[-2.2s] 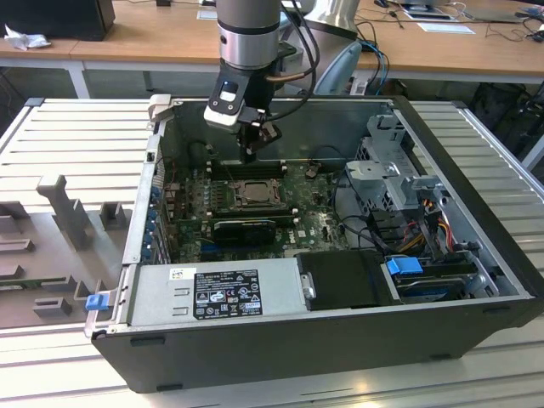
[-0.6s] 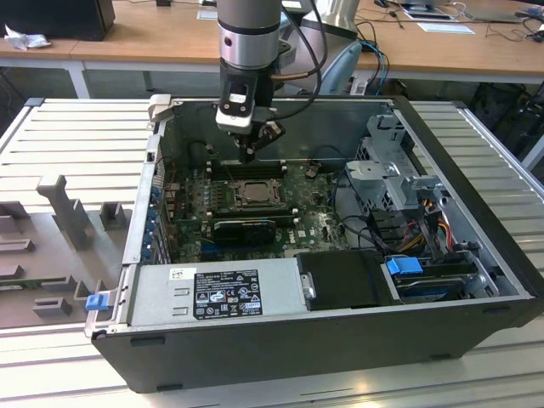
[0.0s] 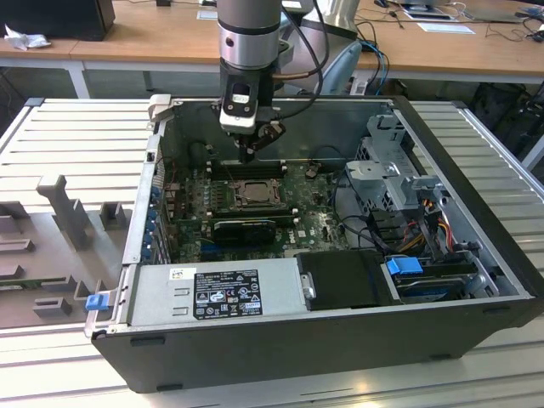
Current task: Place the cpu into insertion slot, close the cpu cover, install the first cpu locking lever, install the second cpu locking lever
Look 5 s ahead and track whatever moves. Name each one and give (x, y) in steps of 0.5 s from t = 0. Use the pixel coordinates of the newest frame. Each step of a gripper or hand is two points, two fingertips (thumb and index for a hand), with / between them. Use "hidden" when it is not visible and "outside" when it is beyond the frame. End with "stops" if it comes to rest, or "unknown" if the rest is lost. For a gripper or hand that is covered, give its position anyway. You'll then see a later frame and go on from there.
human hand: outside (483, 12)/(490, 14) (489, 9)/(491, 9) (498, 3)/(491, 1) (495, 5)/(488, 2) (492, 6)/(484, 2) (491, 7)/(483, 3) (490, 7)/(482, 3) (482, 7)/(476, 8) (481, 7)/(475, 10) (490, 6)/(484, 9)

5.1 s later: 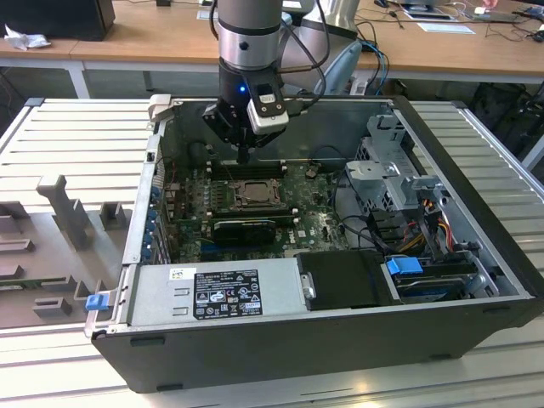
human hand: (491, 6)/(486, 9) (499, 9)/(503, 12) (501, 10)/(511, 13) (496, 9)/(507, 12) (492, 9)/(502, 13) (501, 12)/(510, 14) (508, 12)/(516, 16) (512, 12)/(518, 16) (512, 13)/(518, 18) (513, 13)/(522, 20) (514, 13)/(526, 22)
gripper: (244, 163)/(243, 163) (242, 163)/(242, 163) (242, 164)/(242, 164) (241, 165)/(241, 165) (241, 165)/(241, 165) (240, 166)/(240, 166) (229, 166)/(229, 166) (228, 167)/(227, 167) (220, 169)/(220, 169) stops

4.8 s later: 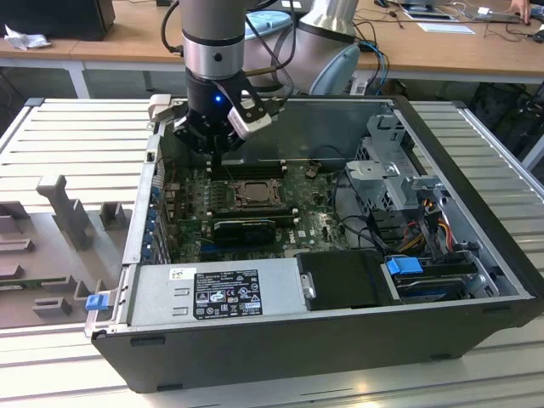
metal CPU locking lever: (230, 173) (230, 173) (230, 173) (230, 173) (230, 172) (231, 172) (232, 172) (233, 172) (240, 172) (252, 173) (252, 173)
human hand: (514, 13)/(526, 22) outside outside outside outside outside outside outside outside (502, 4)/(493, 2) (499, 5)/(490, 2)
gripper: (217, 169)/(216, 169) (216, 169)/(215, 169) (215, 169)/(214, 169) (211, 169)/(211, 169) (211, 167)/(211, 167) (211, 165)/(211, 165) (212, 162)/(211, 162) (218, 161)/(218, 161) (237, 161)/(237, 161) (246, 162)/(246, 162) (246, 159)/(246, 159)

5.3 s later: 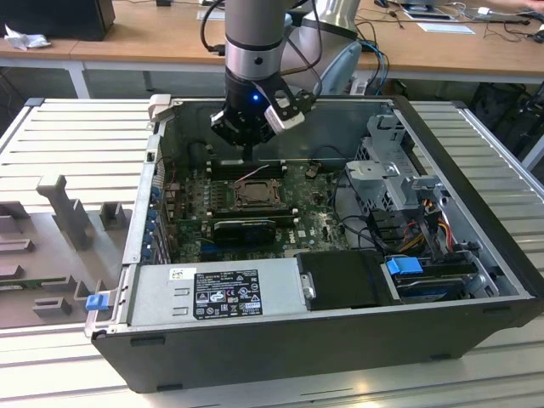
human hand: (498, 6)/(488, 3) outside outside (484, 6)/(472, 8) (481, 6)/(472, 8) outside outside outside outside (373, 3)/(382, 6) (373, 3)/(382, 6)
gripper: (248, 159)/(247, 160) (250, 163)/(250, 163) (254, 168)/(254, 168) (257, 167)/(256, 167) (258, 169)/(257, 169) (260, 171)/(260, 171) (260, 172)/(260, 172) (262, 172)/(262, 172) (262, 174)/(262, 174) stops

